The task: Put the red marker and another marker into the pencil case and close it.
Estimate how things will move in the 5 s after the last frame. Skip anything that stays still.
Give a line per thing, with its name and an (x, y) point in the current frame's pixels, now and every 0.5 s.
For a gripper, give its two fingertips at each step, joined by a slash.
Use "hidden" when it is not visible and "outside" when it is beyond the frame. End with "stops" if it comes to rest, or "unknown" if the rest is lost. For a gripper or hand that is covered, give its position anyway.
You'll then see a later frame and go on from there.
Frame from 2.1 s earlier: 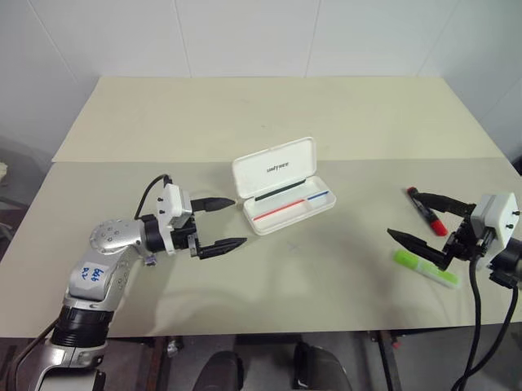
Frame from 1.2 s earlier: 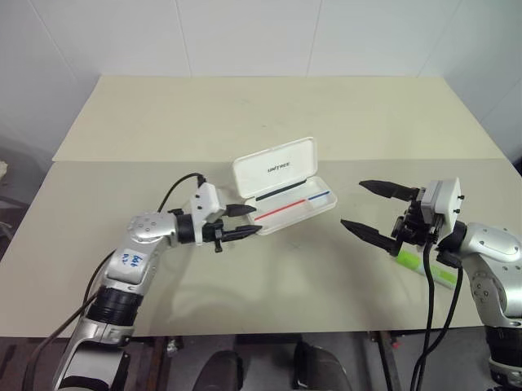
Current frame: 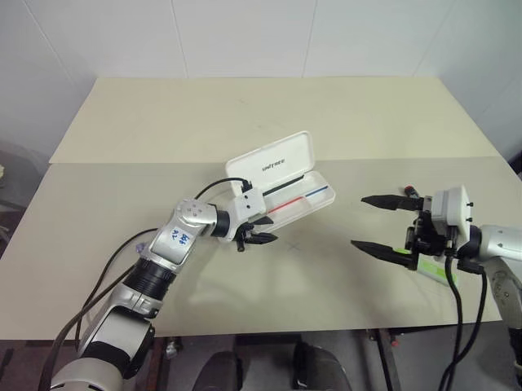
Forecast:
white pencil case: (280, 183) (290, 199) (301, 216) (302, 223) stops
red and black marker: (427, 211) (427, 211) (427, 211) (427, 211) (427, 211) (426, 211) (424, 210) (422, 209) (418, 209) (444, 156) (325, 210)
left gripper: (274, 222)/(278, 238) (274, 236)/(277, 247) (273, 252)/(274, 259) (274, 256)/(276, 274) (274, 249)/(278, 284) (264, 234)/(268, 271) (249, 203)/(253, 245) (227, 179)/(234, 223) (223, 171)/(231, 214) (225, 172)/(234, 215) (207, 198)/(216, 236)
right gripper: (361, 200)/(351, 241) (368, 191)/(357, 233) (368, 185)/(357, 227) (364, 189)/(353, 232) (363, 186)/(351, 227) (382, 180)/(364, 212) (425, 178)/(393, 192) (427, 191)/(397, 199) (418, 198)/(405, 201) (444, 144)/(428, 150) (316, 197)/(309, 213)

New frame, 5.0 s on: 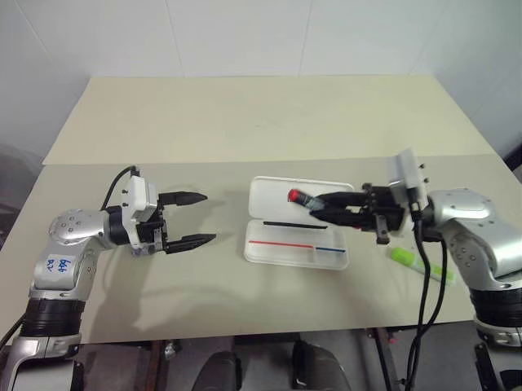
red and black marker: (325, 210) (301, 233) (290, 235) (292, 231) stops
green highlighter: (423, 266) (422, 266) (420, 265) (423, 266) (425, 267) (426, 268) (423, 268) (413, 267) (382, 233) (321, 231) (298, 242)
left gripper: (207, 198)/(216, 236) (212, 198)/(221, 237) (218, 198)/(228, 238) (232, 201)/(242, 241) (245, 204)/(253, 245) (252, 207)/(260, 249) (252, 204)/(259, 246) (247, 204)/(256, 246) (245, 204)/(253, 246) (233, 209)/(240, 250) (221, 214)/(227, 256)
right gripper: (316, 197)/(309, 213) (291, 220)/(290, 237) (278, 220)/(281, 248) (343, 225)/(339, 256) (404, 235)/(393, 266) (440, 260)/(420, 284) (435, 260)/(421, 284) (420, 261)/(415, 278) (388, 228)/(384, 244) (329, 226)/(326, 244) (304, 236)/(303, 253)

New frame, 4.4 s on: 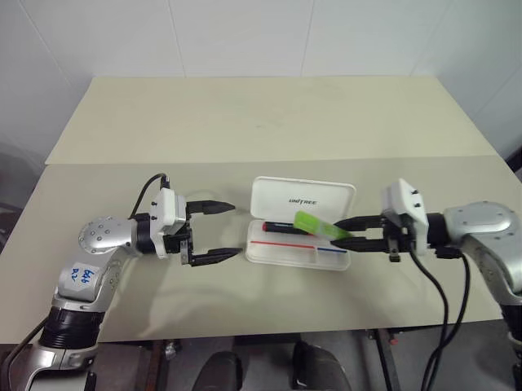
green highlighter: (325, 229) (303, 240) (280, 251) (277, 253) (274, 253) (277, 253) (277, 253) (277, 253) (279, 254) stops
small purple eraser: hidden hidden hidden hidden (139, 253) (142, 252) (144, 253) (162, 246) (214, 226) (272, 222) (310, 237)
left gripper: (236, 208)/(242, 249) (223, 213)/(230, 255) (211, 218)/(217, 260) (211, 217)/(218, 257) (175, 226)/(188, 264) (135, 231)/(151, 264) (146, 238)/(156, 260) (168, 242)/(173, 250) (220, 222)/(224, 232) (276, 218)/(280, 229) (315, 233)/(318, 243)
right gripper: (334, 224)/(330, 242) (309, 234)/(308, 251) (285, 244)/(285, 260) (266, 222)/(268, 260) (320, 200)/(324, 248) (353, 189)/(350, 231) (350, 190)/(346, 233) (350, 192)/(346, 236) (366, 199)/(359, 241) (390, 209)/(379, 249) (396, 212)/(382, 252)

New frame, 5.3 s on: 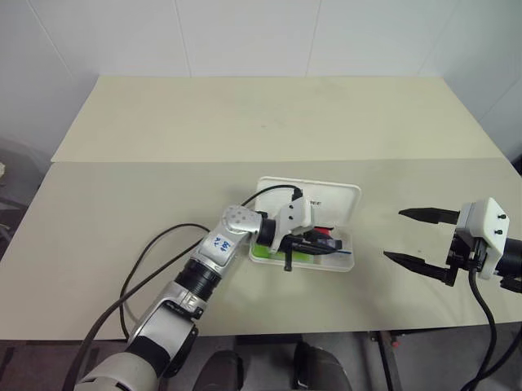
white pencil case: (305, 224) (305, 224) (305, 224) (305, 224) (305, 224) (305, 224) (305, 224) (305, 224) (305, 224) (305, 226) (305, 239)
small purple eraser: (329, 244) (328, 244) (344, 255) (340, 256) (337, 256) stops
left gripper: (334, 239)/(338, 250) (332, 240)/(336, 251) (348, 251)/(351, 263) (344, 252)/(347, 262) (343, 241)/(346, 270) (324, 224)/(329, 261) (293, 210)/(300, 248) (237, 202)/(241, 218) (227, 175)/(230, 179) (258, 173)/(259, 177) (276, 210)/(278, 213)
right gripper: (398, 213)/(383, 253) (398, 213)/(383, 253) (397, 214)/(380, 253) (396, 213)/(379, 252) (392, 211)/(375, 251) (383, 209)/(367, 247) (376, 205)/(361, 243) (377, 197)/(362, 235) (376, 189)/(365, 231) (375, 190)/(365, 234) (370, 182)/(360, 227)

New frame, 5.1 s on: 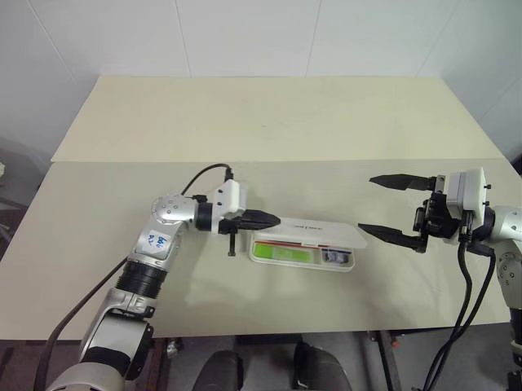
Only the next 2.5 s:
left gripper: (279, 219)/(281, 222) (307, 251)/(308, 255) (306, 246)/(307, 250) (271, 226)/(278, 242) (236, 205)/(249, 234) (213, 192)/(231, 228)
right gripper: (369, 180)/(358, 225) (367, 173)/(352, 218) (366, 169)/(347, 213) (371, 178)/(355, 220) (376, 186)/(364, 226) (385, 191)/(374, 230)

